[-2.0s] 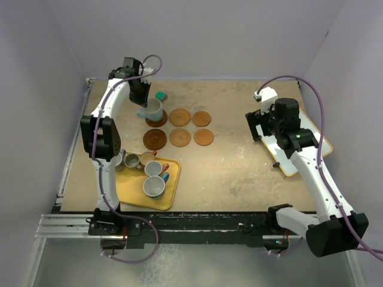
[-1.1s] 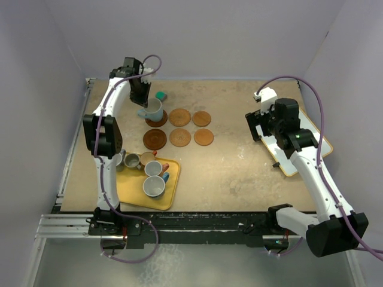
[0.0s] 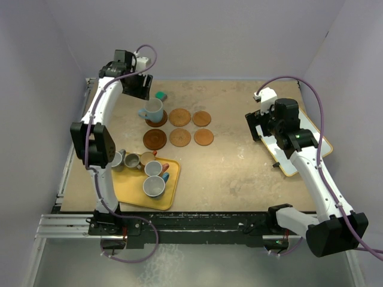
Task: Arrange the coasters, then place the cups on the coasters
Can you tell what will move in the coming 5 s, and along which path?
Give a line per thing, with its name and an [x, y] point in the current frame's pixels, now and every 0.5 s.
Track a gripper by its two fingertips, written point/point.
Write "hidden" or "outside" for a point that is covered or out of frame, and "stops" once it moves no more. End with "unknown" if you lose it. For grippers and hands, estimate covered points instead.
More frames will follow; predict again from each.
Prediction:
blue patterned mug: [155, 187] [155, 187] [155, 187] [155, 187] [155, 187] [154, 188] [155, 190] [156, 195] [157, 197] [158, 198] [165, 194]
robot's left gripper: [136, 95]/[149, 99] [131, 100]/[145, 110] [150, 127]/[153, 146] [164, 153]/[157, 171] [172, 171]/[162, 182] [170, 185]/[162, 190] [167, 190]/[163, 193] [166, 193]/[164, 195] [167, 194]/[165, 196] [167, 195]/[166, 196] [170, 192]/[169, 194]

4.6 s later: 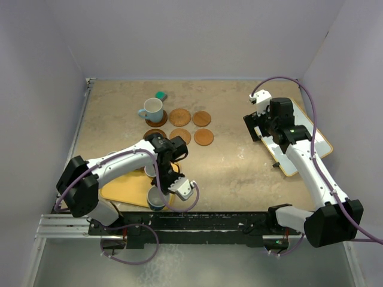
blue patterned mug: [158, 199] [167, 192] [177, 183] [175, 151] [159, 133] [149, 128] [149, 130] stops
robot's left gripper: [167, 195]/[166, 196] [173, 190]/[172, 191] [185, 175]/[184, 176] [181, 145]/[181, 146] [155, 119]/[156, 120] [141, 123]/[143, 123] [144, 125]/[145, 125] stops

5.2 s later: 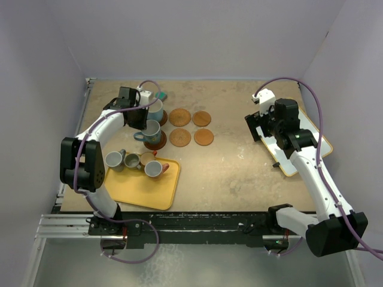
robot's left gripper: [145, 127]/[146, 127] [145, 126]/[147, 127] [145, 126]/[147, 127] [142, 123]/[147, 125] [131, 117]/[145, 122] [138, 118]/[151, 129] [154, 140]/[158, 156] [157, 157]/[156, 166] [162, 161]/[160, 168] [161, 166]/[161, 168] [158, 169]/[158, 172]

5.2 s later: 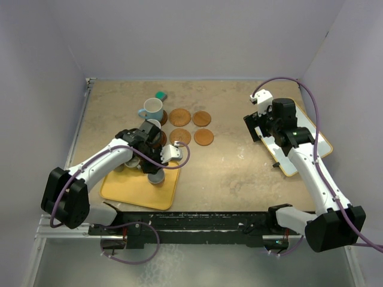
pink mug with white interior: [156, 176] [155, 179] [155, 178] [155, 178] [155, 182] [158, 180] [167, 169] [174, 148] [174, 131] [175, 120] [176, 114]
robot's left gripper: [156, 170]/[156, 173] [150, 172]/[151, 180] [159, 164]/[156, 176] [166, 172]/[159, 182] [162, 179]/[161, 181] [163, 177]/[163, 178] [172, 164]/[172, 165] [178, 141]/[178, 143] [171, 122]/[172, 123] [174, 112]/[175, 113] [174, 107]/[175, 108]

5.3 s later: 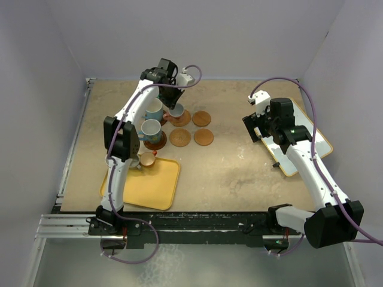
robot's left gripper: [173, 107]/[174, 108] [173, 105]/[174, 106] [173, 105]/[174, 106] [173, 106]/[174, 107] [173, 105]/[175, 107] [172, 103]/[176, 106] [164, 89]/[173, 97] [145, 96]/[159, 110] [111, 121]/[127, 131] [102, 142]/[114, 149] [108, 151]/[114, 155]

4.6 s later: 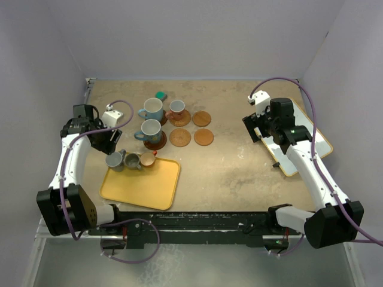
light gray mug: [116, 161] [116, 161] [116, 163] [114, 166] [114, 166] [114, 166] [114, 166] [113, 168] [111, 171] [107, 171] [118, 151]
robot's left gripper: [102, 143]/[114, 150] [108, 152]/[114, 155] [108, 160]/[111, 161] [100, 164]/[109, 168] [110, 152]/[117, 165] [118, 154]/[113, 170] [121, 156]/[115, 169] [122, 162]/[119, 168] [118, 166]/[116, 168] [110, 166]/[110, 167] [112, 144]/[112, 145]

